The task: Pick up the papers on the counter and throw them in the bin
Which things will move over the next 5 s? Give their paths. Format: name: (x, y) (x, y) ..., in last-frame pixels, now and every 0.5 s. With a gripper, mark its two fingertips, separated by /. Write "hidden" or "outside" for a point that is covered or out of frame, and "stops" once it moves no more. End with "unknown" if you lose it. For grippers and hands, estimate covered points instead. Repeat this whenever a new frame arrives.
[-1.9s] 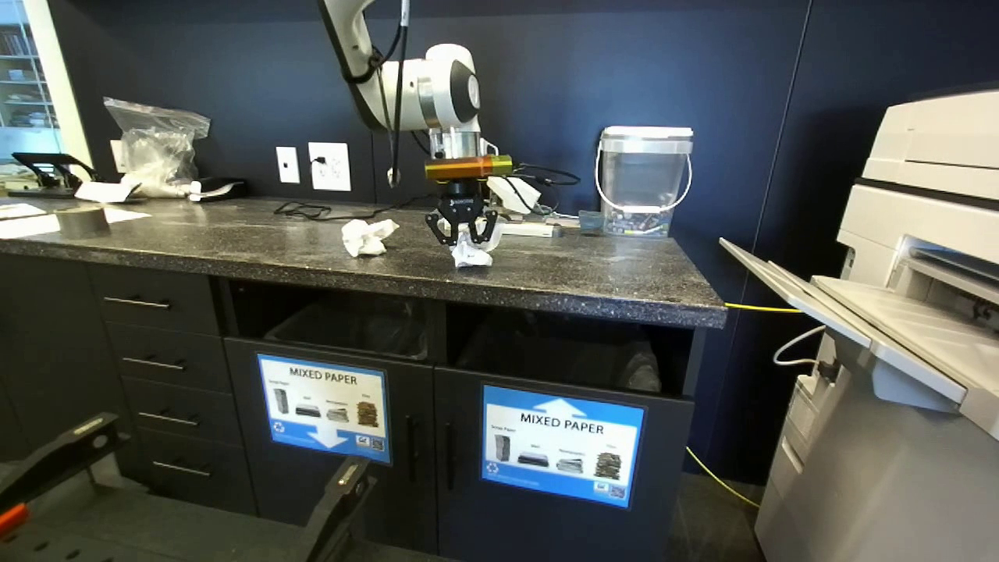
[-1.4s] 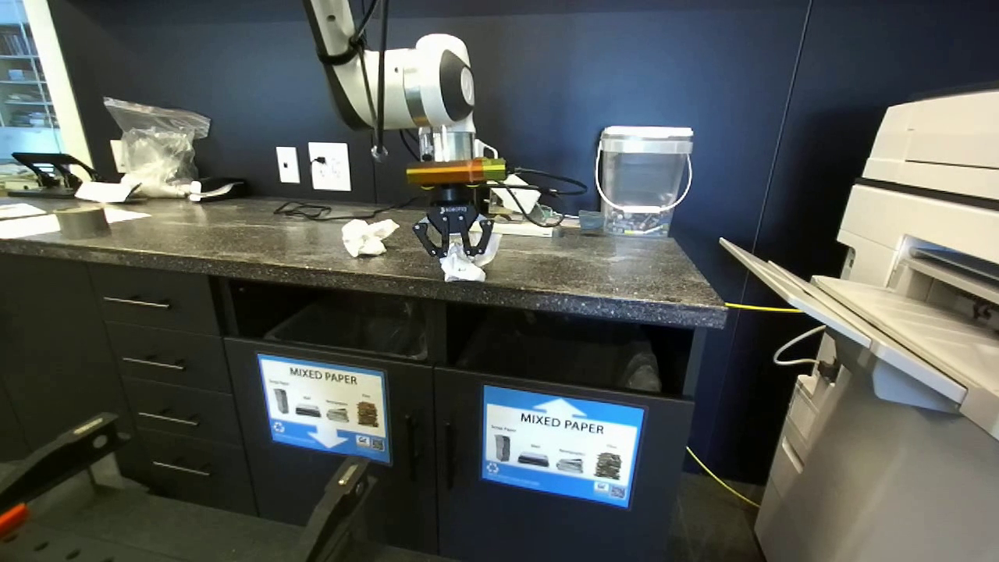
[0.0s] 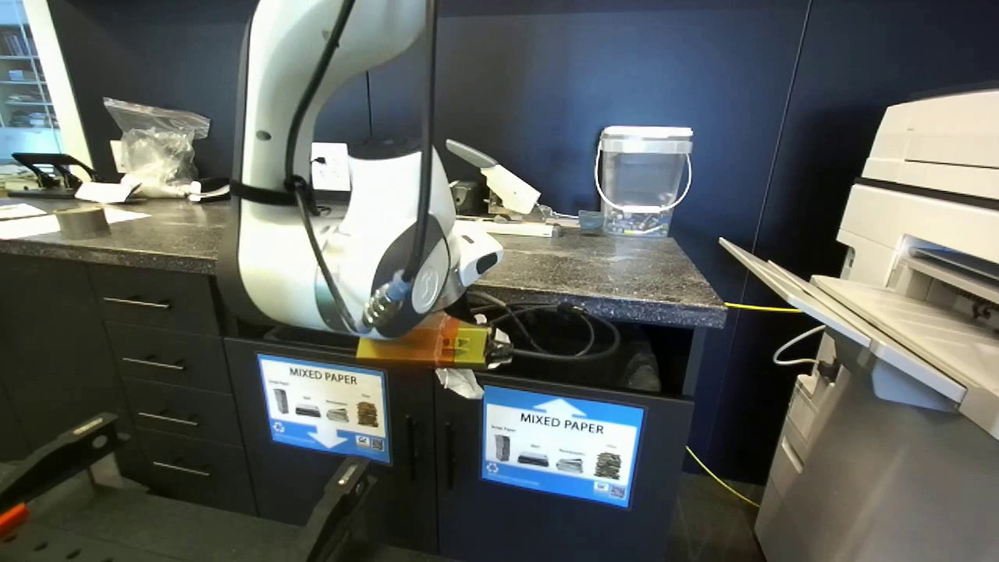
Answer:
crumpled white paper: (460, 372) (487, 354) (502, 342) hidden hidden hidden hidden hidden hidden hidden hidden
gripper: (460, 367)/(451, 366) (472, 372)/(464, 371) (488, 354)/(481, 353) (493, 350)/(486, 350) (493, 347)/(485, 347) (499, 346)/(475, 345) (513, 352)/(470, 353) (519, 352)/(476, 358) (520, 344)/(475, 355) (497, 341)/(447, 356) (436, 268)/(384, 279)

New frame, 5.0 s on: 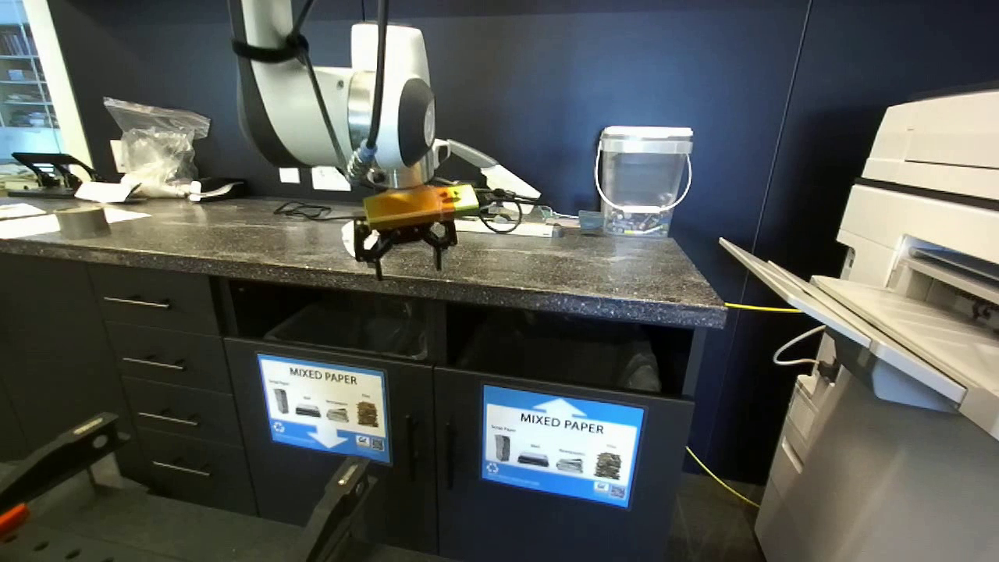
gripper: (436, 268)/(384, 279) (400, 206)/(348, 210) (384, 202)/(335, 202) (361, 210)/(314, 210) (372, 223)/(327, 228) (376, 227)/(331, 233) (377, 234)/(333, 240) (378, 239)/(335, 246) (377, 242)/(343, 247) (370, 245)/(359, 247) (381, 253)/(376, 254)

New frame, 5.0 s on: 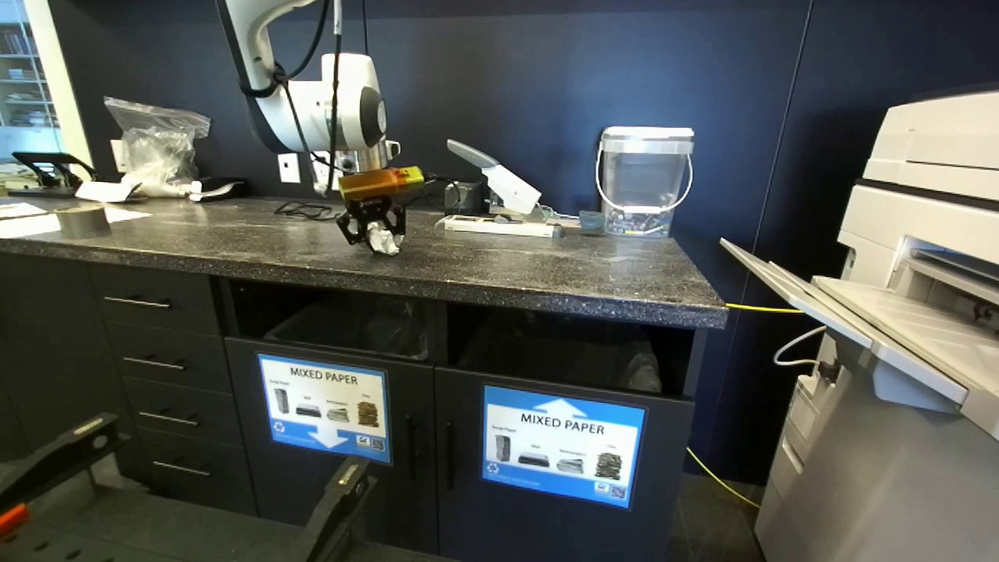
crumpled white paper: (382, 237) (415, 245) (454, 265) (494, 287) (529, 312) (530, 338) (514, 355) (505, 360) (500, 362) hidden hidden
gripper: (381, 253)/(376, 254) (414, 262)/(409, 263) (474, 290)/(469, 291) (515, 315)/(509, 316) (524, 330)/(518, 331) (525, 356)/(518, 356) (510, 362)/(504, 362) (497, 366)/(491, 366) (496, 365)/(491, 364) (505, 348)/(500, 347) (497, 352)/(491, 351)

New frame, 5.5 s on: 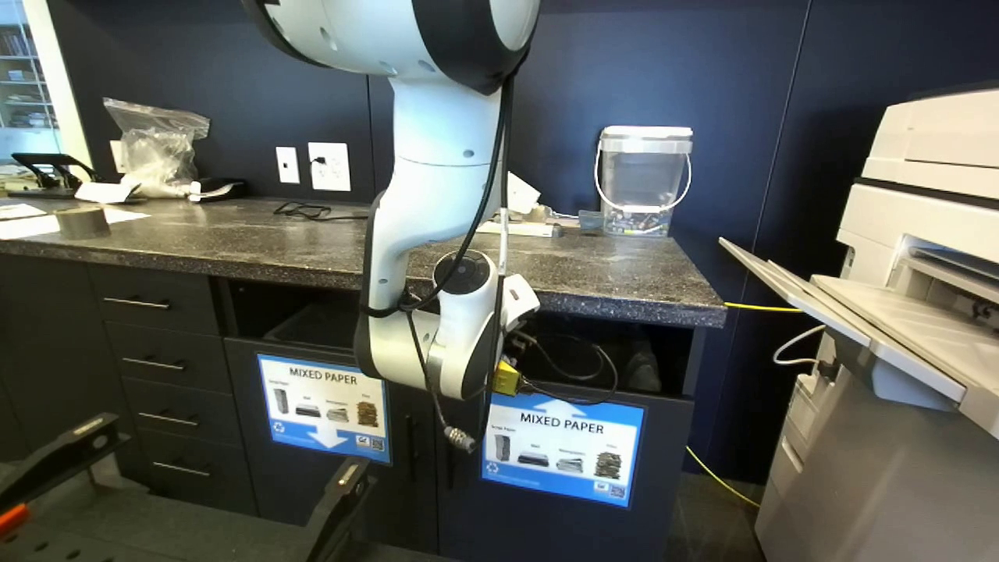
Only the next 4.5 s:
gripper: (500, 353)/(495, 352) (513, 355)/(486, 349) (523, 356)/(481, 348) (524, 357)/(479, 354) (516, 331)/(467, 335) (481, 316)/(423, 323) (493, 274)/(423, 281) (499, 186)/(410, 195) (439, 100)/(341, 114) (429, 73)/(332, 91)

